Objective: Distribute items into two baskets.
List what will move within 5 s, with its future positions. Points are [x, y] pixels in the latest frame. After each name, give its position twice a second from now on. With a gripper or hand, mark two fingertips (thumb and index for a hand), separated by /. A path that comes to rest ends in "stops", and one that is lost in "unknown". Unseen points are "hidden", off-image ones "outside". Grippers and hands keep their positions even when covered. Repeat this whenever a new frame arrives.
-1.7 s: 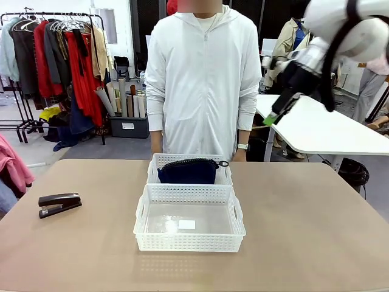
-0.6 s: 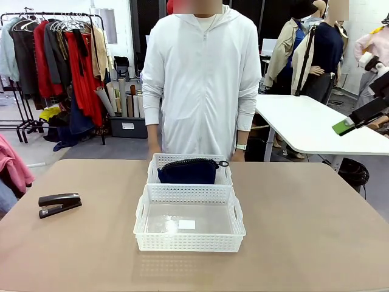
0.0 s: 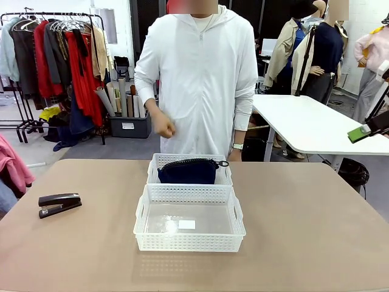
hand on the left: [174, 132]/[171, 136] [134, 144]/[115, 147] [108, 156]/[80, 161] [106, 165]/[77, 172] [107, 166]/[77, 173] [107, 167]/[78, 175] [106, 168]/[77, 175] [106, 168]/[76, 175] [105, 169]/[76, 176] [104, 171]/[75, 178] [104, 172]/[76, 180]
robot's left gripper: outside outside outside outside outside outside outside [22, 159]/[10, 155] [31, 168]/[22, 162] [43, 177]/[41, 167] [46, 185]/[47, 175]

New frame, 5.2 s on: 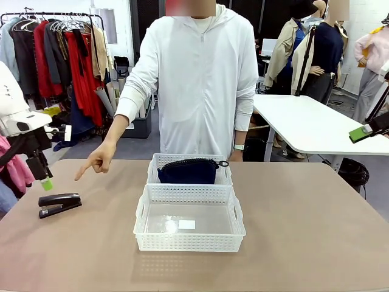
black stapler: [60, 205] [60, 205] [60, 205] [60, 205] [60, 205] [60, 205] [60, 206] [59, 197] [58, 189] [57, 180] [60, 160]
hand on the left: [105, 172]/[76, 180] [105, 173]/[77, 181] [106, 173]/[79, 181] [110, 170]/[84, 177] [143, 150]/[143, 153] [164, 164]/[160, 172] [174, 167]/[170, 174] [169, 166]/[165, 174] [163, 166]/[160, 173] [158, 165]/[154, 173] [156, 165]/[152, 172]
hand on the right: [229, 169]/[232, 177] [230, 169]/[233, 177] [230, 170]/[233, 178] [231, 170]/[234, 178] [231, 172]/[234, 179] [233, 172]/[236, 180] [238, 170]/[241, 178] [234, 170]/[237, 178] [229, 169]/[232, 177] [225, 169]/[228, 176] [224, 168]/[227, 176]
robot's left gripper: [49, 189]/[50, 178] [51, 196]/[53, 185] [55, 204]/[56, 192] [56, 208]/[56, 196] [61, 214]/[61, 201] [62, 215]/[62, 202] [63, 213]/[62, 207] [63, 213]/[63, 207] [63, 213]/[63, 207] [60, 189]/[60, 183] [63, 167]/[64, 161]

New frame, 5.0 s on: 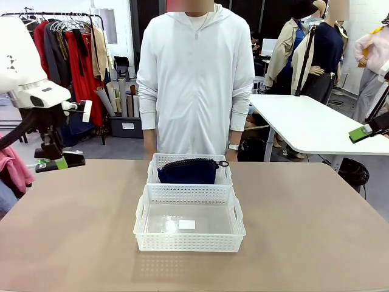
black stapler: [60, 160] [66, 162] [67, 162] [67, 162] [67, 162] [67, 163] [72, 167] [89, 181] [113, 188] [136, 188] [156, 192]
hand on the left: [156, 165]/[152, 172] [158, 164]/[154, 172] [167, 163]/[162, 173] [178, 162]/[170, 176] [189, 161]/[179, 178] [191, 158]/[182, 176] [193, 159]/[184, 178] [197, 160]/[188, 179] [199, 163]/[190, 181] stops
robot's left gripper: [63, 167]/[64, 161] [70, 170]/[72, 163] [71, 170]/[72, 163] [71, 170]/[72, 163] [71, 170]/[72, 163] [71, 170]/[72, 163] [76, 173]/[78, 167] [90, 190]/[93, 183] [119, 201]/[122, 193] [139, 192]/[141, 185] [158, 202]/[160, 194]

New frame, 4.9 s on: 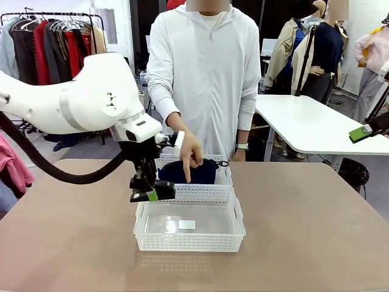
black stapler: [153, 190] [170, 198] [184, 201] [184, 211] [184, 218] [183, 221] [182, 223] stops
hand on the left: [199, 164]/[188, 182] [200, 164]/[188, 182] [201, 164]/[190, 182] [201, 147]/[199, 157] [195, 141]/[198, 147] [181, 151]/[181, 158] [166, 162]/[163, 169] [160, 166]/[156, 173] stops
robot's left gripper: [155, 199]/[157, 191] [173, 208]/[175, 200] [185, 209]/[186, 202] [190, 222]/[191, 214] [184, 228]/[186, 221] [184, 230]/[185, 223] [183, 230]/[186, 214] [182, 225]/[187, 207] stops

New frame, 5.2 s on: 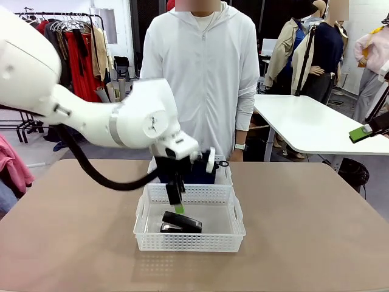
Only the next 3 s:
robot's left gripper: [181, 214]/[184, 195] [150, 164]/[147, 145] [110, 147]/[102, 130] [69, 142]/[55, 126] [67, 138]/[52, 121] [40, 126]/[25, 115] [24, 133]/[15, 132]

